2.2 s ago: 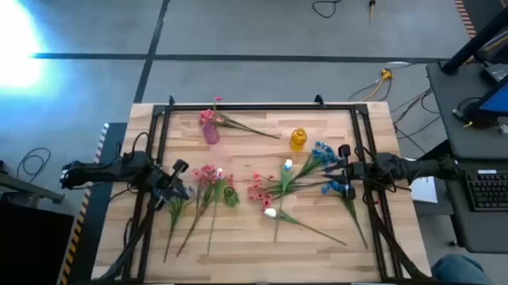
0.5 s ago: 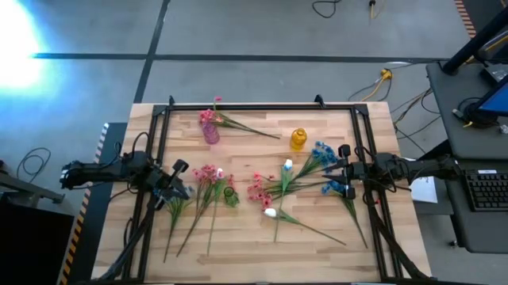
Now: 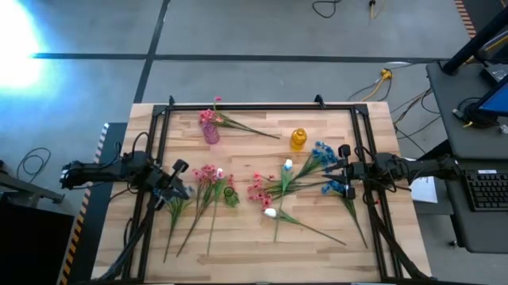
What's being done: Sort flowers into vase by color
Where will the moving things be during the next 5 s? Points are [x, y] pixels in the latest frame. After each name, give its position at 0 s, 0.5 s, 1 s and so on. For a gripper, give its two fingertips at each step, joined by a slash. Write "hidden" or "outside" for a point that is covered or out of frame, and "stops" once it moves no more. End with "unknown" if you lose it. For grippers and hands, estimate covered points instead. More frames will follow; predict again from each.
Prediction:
robot's left gripper: [189, 199]/[189, 199] [184, 196]/[184, 196] [170, 191]/[170, 191] [171, 183]/[171, 183] [201, 161]/[201, 161] [195, 194]/[195, 194] [208, 218]/[208, 218] [210, 220]/[214, 222] [214, 211]/[220, 215] [214, 210]/[218, 212] [212, 215]/[216, 218]
robot's right gripper: [319, 178]/[319, 174] [319, 177]/[319, 173] [320, 172]/[320, 170] [321, 169]/[321, 167] [323, 165]/[322, 163] [315, 169]/[315, 167] stops

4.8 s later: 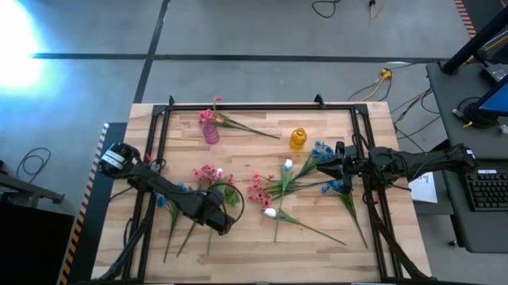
white tulip: [216, 202] [216, 202] [216, 202] [217, 203] [214, 207] [209, 213] [206, 217] [207, 217] [207, 213] [206, 199] [204, 179]
robot's left gripper: [213, 213]/[217, 216] [212, 216]/[216, 218] [212, 216]/[213, 216] [212, 216]/[212, 216] [206, 220]/[206, 220] [201, 227]/[202, 227] [208, 219]/[213, 224] [208, 212]/[212, 216] [206, 212]/[206, 212] [202, 213]/[202, 213] [195, 197]/[195, 197]

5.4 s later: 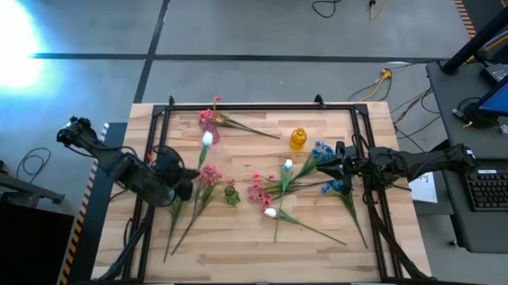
white tulip: [202, 162] [214, 162] [226, 162] [237, 162] [223, 164] [223, 169] [222, 172] [218, 173] [214, 178] [212, 188] [209, 188]
robot's left gripper: [199, 171]/[199, 171] [216, 160]/[216, 160] [236, 161]/[236, 161] [238, 169]/[238, 169] [228, 172]/[228, 172] [229, 179]/[229, 179] [228, 176]/[229, 177] [225, 173]/[228, 180] [218, 173]/[224, 184] [207, 172]/[218, 187] [200, 170]/[213, 186]

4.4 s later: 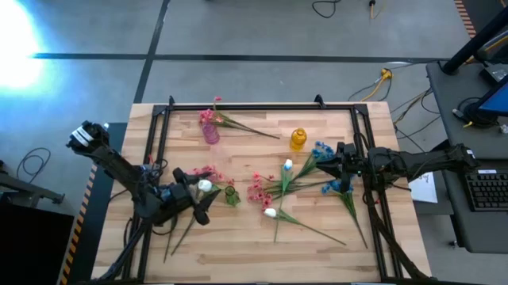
robot's left gripper: [211, 173]/[220, 189] [200, 170]/[213, 185] [197, 170]/[210, 187] [183, 142]/[197, 157] [178, 137]/[189, 150] [194, 167]/[205, 183] [207, 217]/[206, 229] [191, 225]/[190, 230] [189, 216]/[189, 221] [191, 213]/[191, 218] [193, 215]/[193, 219]
robot's right gripper: [313, 169]/[313, 167] [313, 169]/[313, 167] [313, 169]/[313, 167] [314, 179]/[315, 178] [320, 178]/[321, 177] [326, 174]/[327, 173] [335, 180]/[340, 176] [334, 188]/[345, 181] [341, 201]/[352, 194] [342, 206]/[355, 200] [341, 206]/[353, 200]

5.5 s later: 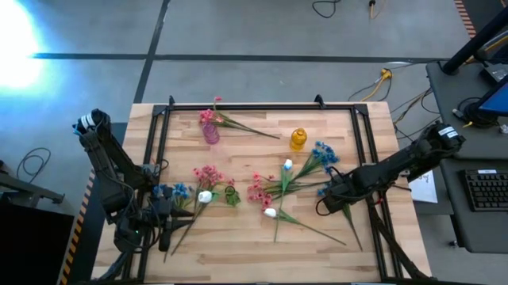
blue flower bunch: [341, 203] [341, 203] [341, 202] [322, 180] [306, 155] [304, 126] [313, 106] [319, 101] [319, 103] [315, 106] [314, 108]
robot's right gripper: [340, 207]/[349, 203] [342, 206]/[346, 205] [342, 208]/[343, 207] [324, 192]/[325, 191] [297, 167]/[297, 165] [287, 133]/[288, 131] [305, 106]/[307, 105] [311, 104]/[312, 103] [309, 110]/[311, 109] stops

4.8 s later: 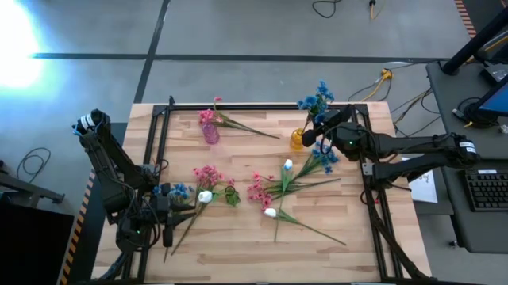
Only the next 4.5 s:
blue flower bunch: [315, 106] [312, 110] [309, 113] [306, 116] [304, 116] stops
robot's left gripper: [196, 209]/[196, 213] [196, 209]/[196, 213] [196, 210]/[196, 214] [195, 215]/[196, 219] [189, 228]/[189, 231] [189, 223]/[190, 226] [192, 219]/[196, 224] [192, 212]/[199, 218] [196, 214]/[202, 220] [196, 215]/[201, 219]
robot's right gripper: [308, 110]/[310, 110] [304, 114]/[306, 113] [302, 116]/[308, 112] [300, 121]/[312, 113] [302, 128]/[316, 118] [307, 130]/[321, 120] [308, 134]/[321, 124] stops

